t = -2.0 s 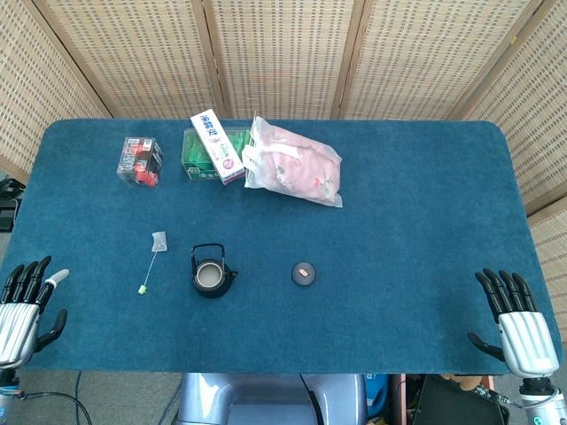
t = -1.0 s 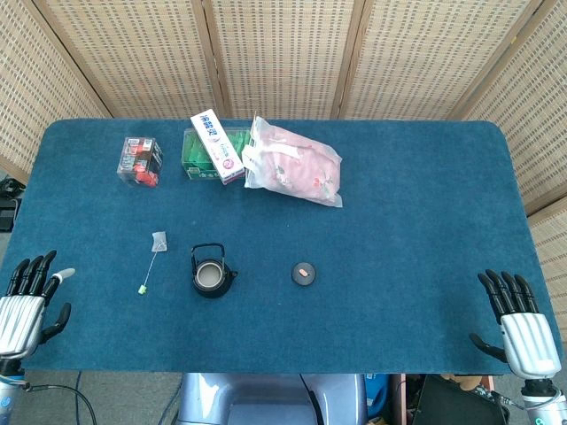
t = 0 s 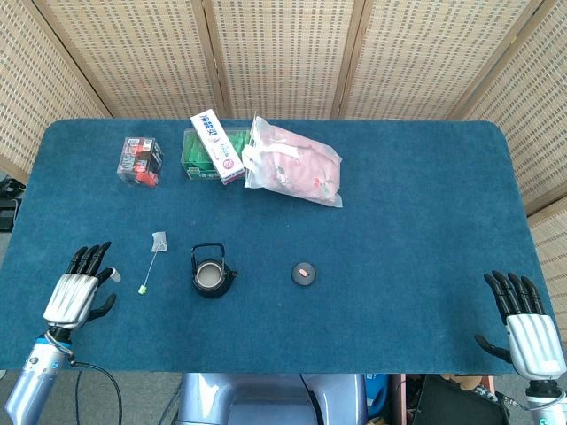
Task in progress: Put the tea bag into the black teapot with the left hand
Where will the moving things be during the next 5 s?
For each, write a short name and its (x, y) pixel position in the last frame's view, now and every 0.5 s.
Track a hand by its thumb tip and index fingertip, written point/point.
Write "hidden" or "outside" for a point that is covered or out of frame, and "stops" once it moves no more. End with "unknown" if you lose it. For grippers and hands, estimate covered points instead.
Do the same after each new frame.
left robot hand: (114, 295)/(118, 280) (128, 295)/(133, 282) (135, 297)/(138, 286) (138, 295)/(141, 285) (139, 294)/(142, 285) (140, 293)/(142, 285) (142, 291)/(145, 284) (145, 291)/(147, 284) (146, 288)/(148, 286) (144, 285)/(146, 282) (142, 277)/(144, 274)
right robot hand: (476, 336)/(485, 274) (478, 336)/(489, 276) (480, 337)/(492, 277) (483, 337)/(494, 277) stops

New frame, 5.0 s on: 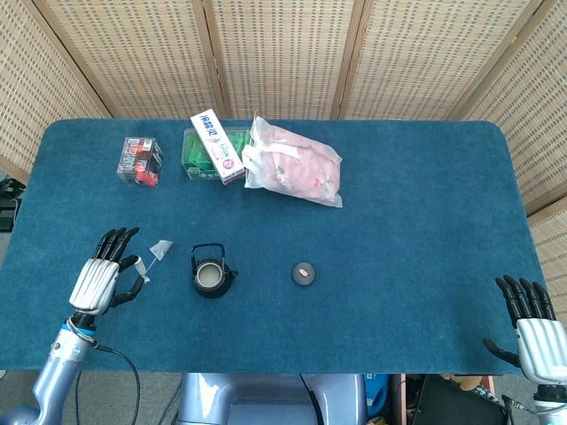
white tea bag: (160, 251) (167, 303) (183, 273) (201, 283) (207, 280) stops
left robot hand: (142, 277)/(144, 274) (146, 269)/(149, 267) (168, 269)/(171, 267) (182, 257)/(186, 254) (184, 252)/(187, 250) (176, 261)/(179, 258) (165, 280)/(167, 278) (154, 294)/(156, 292) (150, 300)/(154, 296) (149, 297)/(158, 287) (150, 293)/(163, 274)

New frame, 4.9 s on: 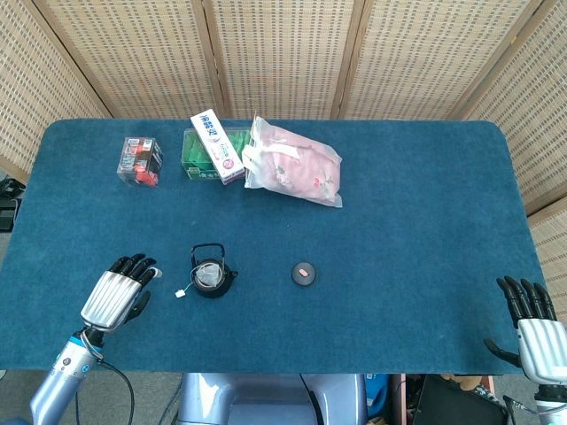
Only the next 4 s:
left robot hand: (148, 292)/(159, 275) (157, 296)/(178, 271) (171, 297)/(192, 275) (185, 297)/(203, 278) (191, 299)/(208, 278) (191, 296)/(211, 276) (156, 298)/(172, 272) (113, 302)/(124, 268) (88, 304)/(96, 266)
right robot hand: (485, 339)/(498, 279) (485, 341)/(499, 280) (485, 341)/(499, 280) (486, 341)/(499, 281) (488, 342)/(501, 281) (487, 341)/(501, 281) (483, 340)/(496, 279) (479, 339)/(489, 278) (476, 338)/(485, 277)

